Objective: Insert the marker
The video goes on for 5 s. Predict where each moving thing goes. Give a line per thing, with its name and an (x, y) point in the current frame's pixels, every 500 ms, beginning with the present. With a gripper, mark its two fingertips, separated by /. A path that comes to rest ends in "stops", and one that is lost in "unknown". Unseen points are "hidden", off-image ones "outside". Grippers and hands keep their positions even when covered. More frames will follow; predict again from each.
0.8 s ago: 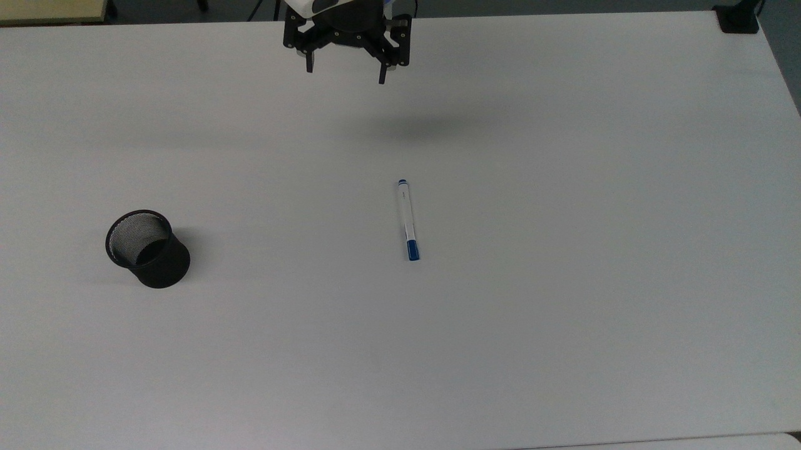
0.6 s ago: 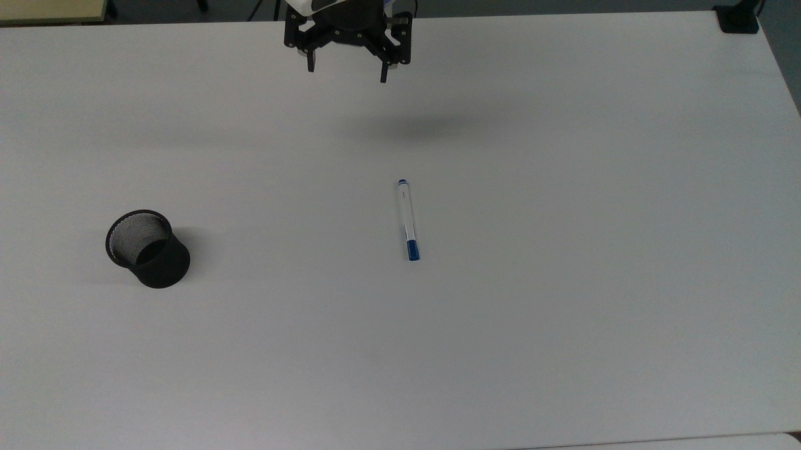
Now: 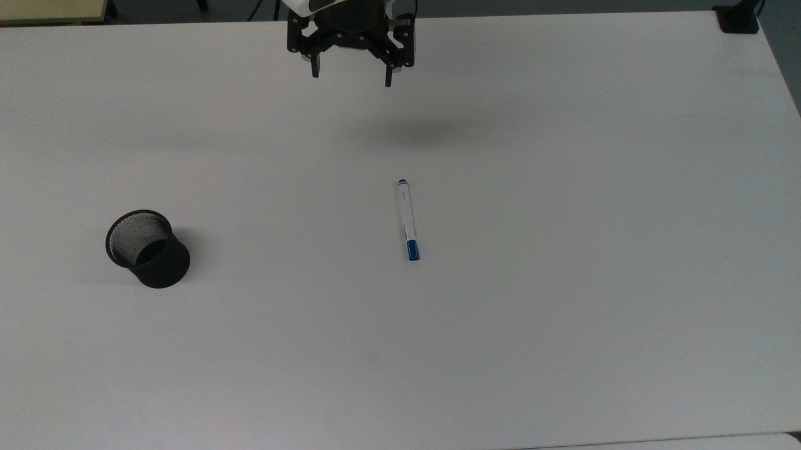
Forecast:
white marker with blue cap: (408, 220) (408, 220) (408, 220) (408, 220) (410, 221) (356, 225) (217, 203) (103, 217) (111, 242) (142, 254) (145, 255)
gripper: (318, 72)/(384, 80) (339, 142)/(402, 147) (365, 222)/(421, 222) (391, 244)/(422, 243) (406, 253)/(416, 252) (363, 262)/(374, 263) (198, 228)/(211, 232) (65, 235)/(78, 240) (74, 264)/(87, 269) (66, 255)/(119, 275) (222, 227)/(290, 238)

